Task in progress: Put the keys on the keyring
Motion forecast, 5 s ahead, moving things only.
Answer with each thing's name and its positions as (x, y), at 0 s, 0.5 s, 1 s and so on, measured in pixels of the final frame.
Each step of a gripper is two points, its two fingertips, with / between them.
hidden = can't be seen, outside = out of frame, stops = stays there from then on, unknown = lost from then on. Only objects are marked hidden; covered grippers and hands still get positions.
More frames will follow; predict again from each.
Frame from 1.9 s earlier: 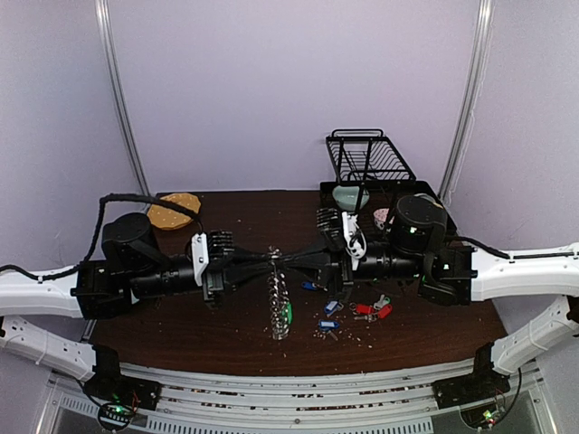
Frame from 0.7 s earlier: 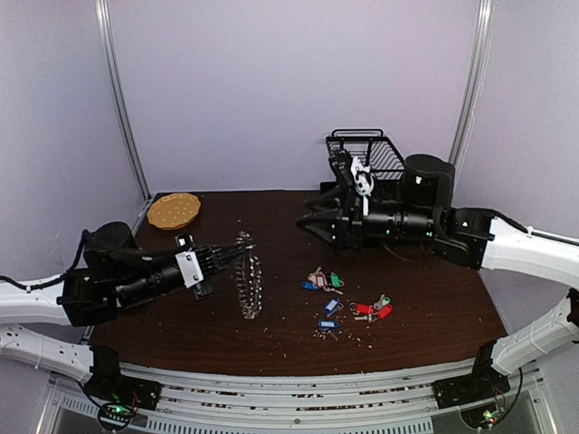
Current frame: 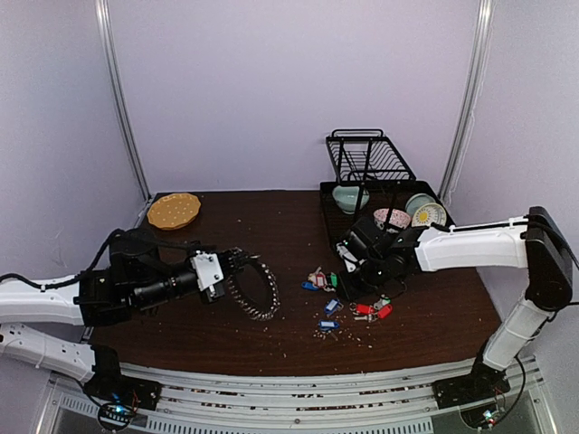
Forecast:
metal disc with keyrings: (252, 284) (260, 288) (258, 285) (256, 282) (258, 284) (258, 287) (260, 286) (262, 290) (252, 328) (247, 349) (247, 349)
key with green tag: hidden hidden hidden (260, 296) (263, 300) (261, 304) (266, 302) (273, 300) (250, 341) (236, 364) (236, 364)
key with blue tag: (333, 307) (333, 307) (311, 287) (289, 272) (271, 282) (261, 278) (263, 275) (264, 271) (271, 270) (282, 281) (300, 290)
key with blue tag: hidden hidden hidden (264, 269) hidden (262, 282) (264, 280) (266, 279) (230, 310) (208, 333) (207, 335)
left gripper: (256, 257)/(256, 260) (254, 256)/(254, 259) (255, 256)/(255, 259) (256, 256)/(256, 259) (258, 259)/(258, 261) (259, 260)/(259, 263) (258, 262)/(258, 264) (255, 263)/(255, 266) (250, 255)/(253, 262) (241, 285)/(244, 291) (240, 314)/(237, 320)
right gripper: (338, 291)/(348, 301) (333, 302)/(340, 307) (312, 276)/(316, 281) (290, 256)/(291, 259) (268, 266)/(269, 270) (261, 260)/(261, 264) (262, 259)/(263, 263) (263, 258)/(264, 261) (270, 258)/(271, 261) (283, 270)/(284, 273) (301, 279)/(302, 282)

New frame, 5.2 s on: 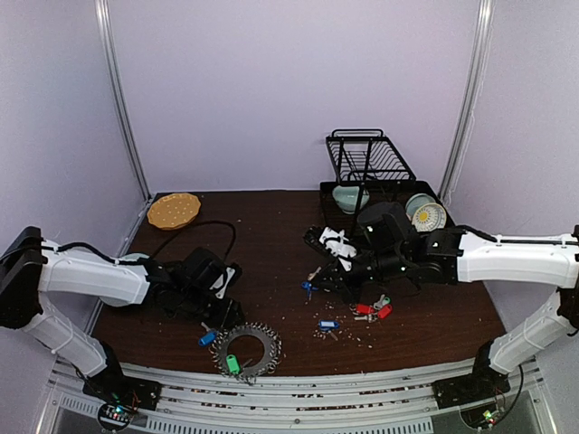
metal disc with keyrings: (247, 349) (247, 349) (247, 349) (254, 320) (264, 281) (257, 305) (264, 307) (277, 294) (276, 295) (264, 306) (265, 301)
key with green tag: (236, 364) (236, 364) (236, 364) (255, 317) (282, 268) (259, 328) (246, 328) (271, 297) hidden hidden hidden
key with blue tag: (309, 292) (308, 294) (308, 293) (311, 296) (316, 315) (319, 343) (315, 349) stops
key with blue tag: (207, 335) (207, 335) (207, 335) (218, 296) (237, 230) hidden (231, 294) (246, 285) (253, 281) hidden hidden
left gripper: (242, 321)/(235, 329) (251, 321)/(237, 329) (246, 325)/(237, 330) (245, 305)/(242, 308) (254, 266)/(254, 270) (264, 266)/(264, 269) (266, 267)/(266, 270) (268, 266)/(268, 270) (269, 266)/(269, 269) (270, 268)/(270, 272) (269, 263)/(269, 271)
right gripper: (310, 281)/(311, 284) (308, 283)/(309, 286) (309, 283)/(310, 285) (311, 285)/(312, 288) (317, 305)/(318, 308) (322, 334)/(324, 338) (322, 331)/(325, 335) (309, 296)/(313, 305) (282, 257)/(283, 272) (273, 261)/(275, 270) (271, 265)/(272, 270)

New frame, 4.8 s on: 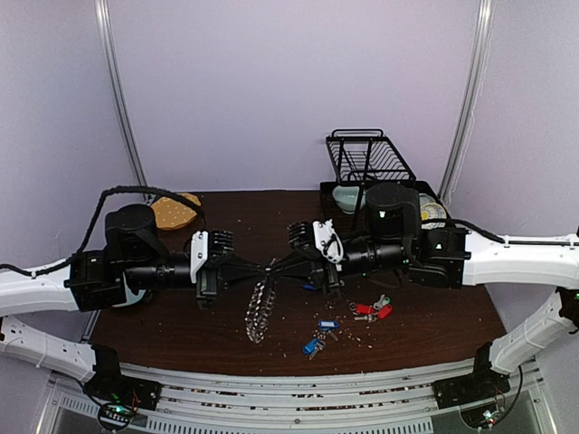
metal disc with keyrings: (262, 302) (269, 300) (274, 293) (279, 292) (281, 294) (279, 289) (280, 292) (283, 295) (284, 305) (284, 318) (274, 311)
key with green tag: hidden hidden (286, 327) hidden (274, 326) (280, 302) (288, 301) (290, 304) (291, 307) (294, 336) (272, 340)
key with blue tag: hidden hidden hidden hidden (265, 274) hidden hidden hidden (294, 291) hidden hidden
left gripper: (270, 269)/(270, 272) (267, 257)/(268, 269) (271, 248)/(272, 263) (280, 247)/(279, 256) (275, 249)/(276, 261) (273, 253)/(274, 268) (275, 258)/(275, 270) (276, 263)/(276, 270) (276, 272)/(276, 275) (281, 281)/(281, 285) (276, 273)/(276, 278)
right gripper: (269, 268)/(270, 272) (274, 262)/(275, 267) (277, 254)/(277, 259) (276, 249)/(276, 254) (274, 254)/(274, 258) (278, 260)/(278, 264) (281, 259)/(282, 267) (280, 252)/(282, 269) (289, 244)/(292, 269) (305, 245)/(307, 274) (288, 251)/(290, 272)

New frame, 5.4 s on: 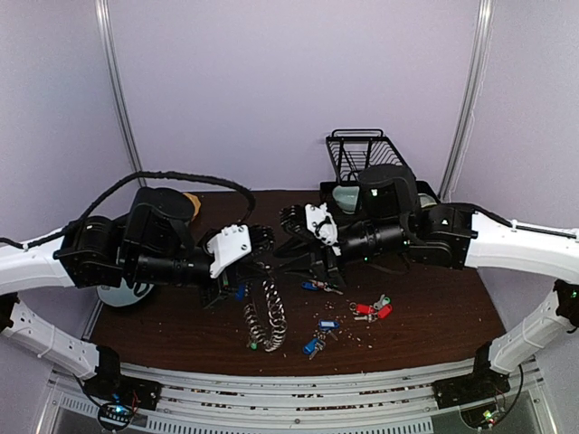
metal disc with keyrings: (264, 307) (277, 302) (273, 303) (274, 296) (278, 295) (276, 292) (266, 292) (269, 297) (275, 298) (272, 300) (267, 302)
key with green tag: (252, 344) (294, 323) (291, 330) hidden hidden (304, 312) (270, 315) (249, 330) (274, 325) (283, 324) (269, 332)
key with blue tag: (241, 291) (263, 284) hidden (253, 274) (256, 276) hidden hidden (234, 287) (245, 287) hidden (251, 283)
left gripper: (269, 268)/(269, 272) (267, 269)/(267, 273) (254, 266)/(253, 275) (245, 257)/(243, 273) (266, 252)/(264, 262) (271, 251)/(271, 255) (269, 254)/(269, 258) (266, 261)/(266, 264) (269, 263)/(269, 267) (267, 260)/(268, 268) (261, 255)/(263, 268)
right gripper: (273, 253)/(278, 269) (265, 265)/(269, 273) (265, 264)/(268, 269) (267, 258)/(268, 263) (266, 253)/(267, 257) (264, 245)/(266, 256) (265, 242)/(268, 263) (270, 250)/(274, 268) (268, 255)/(271, 267) (266, 260)/(268, 267) (264, 261)/(265, 266)

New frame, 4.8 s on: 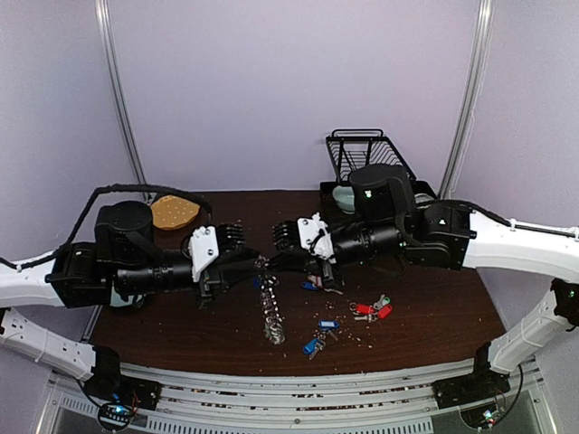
metal disc with keyrings: (270, 300) (265, 303) (272, 295) (277, 296) (270, 299) (273, 297) (264, 298) (250, 297) (260, 295) (257, 297) (245, 300)
key with green tag: (269, 332) hidden (306, 319) (312, 317) (304, 314) (300, 322) (282, 320) (243, 325) (255, 323) hidden (230, 328)
key with blue tag: (257, 281) (244, 285) hidden (269, 273) (259, 275) (260, 274) hidden hidden (233, 284) (244, 281) (233, 285)
left gripper: (261, 254)/(264, 268) (260, 256)/(262, 268) (264, 256)/(262, 268) (266, 258)/(266, 262) (266, 258)/(266, 262) (266, 256)/(266, 260) (257, 264)/(257, 268) (245, 265)/(245, 269) (244, 261)/(244, 265) (246, 268)/(246, 273) (239, 268)/(239, 272)
right gripper: (265, 262)/(266, 267) (262, 260)/(263, 263) (260, 254)/(261, 259) (260, 255)/(261, 259) (260, 255)/(261, 259) (259, 253)/(260, 258) (264, 250)/(268, 275) (278, 235)/(280, 267) (278, 237)/(280, 267) (309, 263)/(324, 274) (320, 335)/(329, 342)

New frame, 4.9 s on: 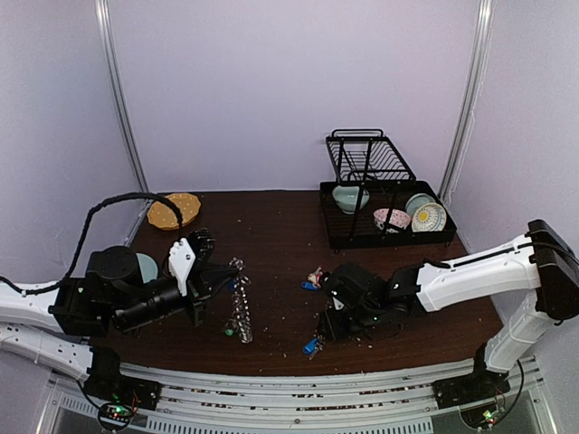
metal disc with keyrings: (240, 301) (256, 297) (258, 298) (267, 313) (271, 314) (276, 309) (275, 308) (273, 305) (272, 302) (274, 306) (276, 312)
key with green tag: (230, 328) hidden (261, 323) (260, 344) hidden (292, 325) hidden (265, 332) (266, 330) (268, 335) (271, 342)
key with blue tag: (313, 346) (313, 346) hidden (311, 263) (288, 287) (284, 292) (282, 289) (285, 285) (307, 300) (314, 315) (318, 330)
key with blue tag: (232, 285) (235, 286) (228, 296) (237, 305) (255, 298) (268, 293) hidden hidden (250, 289) (246, 298) (242, 309)
left gripper: (239, 268)/(239, 272) (242, 269)/(242, 273) (247, 274)/(247, 278) (265, 283)/(265, 286) (271, 280)/(271, 284) (274, 276)/(274, 280) (273, 275)/(273, 278) (270, 275)/(270, 278) (267, 273)/(267, 277) (266, 278)/(266, 282) (266, 284)/(266, 288)
right gripper: (321, 333)/(331, 341) (316, 335)/(321, 338) (306, 308)/(309, 311) (304, 246)/(305, 250) (286, 272)/(287, 275) (274, 275)/(275, 279) (269, 270)/(270, 273) (280, 271)/(281, 275) (304, 285)/(305, 288) (296, 279)/(297, 288) (280, 267)/(281, 284)

